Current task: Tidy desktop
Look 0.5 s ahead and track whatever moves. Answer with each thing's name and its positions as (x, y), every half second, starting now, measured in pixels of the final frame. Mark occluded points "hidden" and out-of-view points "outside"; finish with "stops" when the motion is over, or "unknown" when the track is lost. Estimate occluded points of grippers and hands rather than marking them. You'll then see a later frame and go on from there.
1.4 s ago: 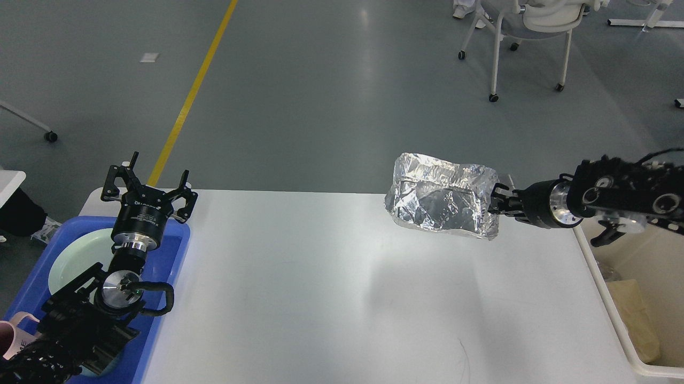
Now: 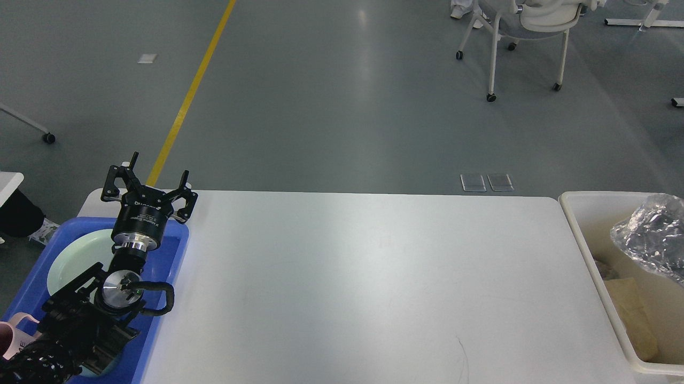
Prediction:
crumpled aluminum foil tray: (660, 239) (650, 300)

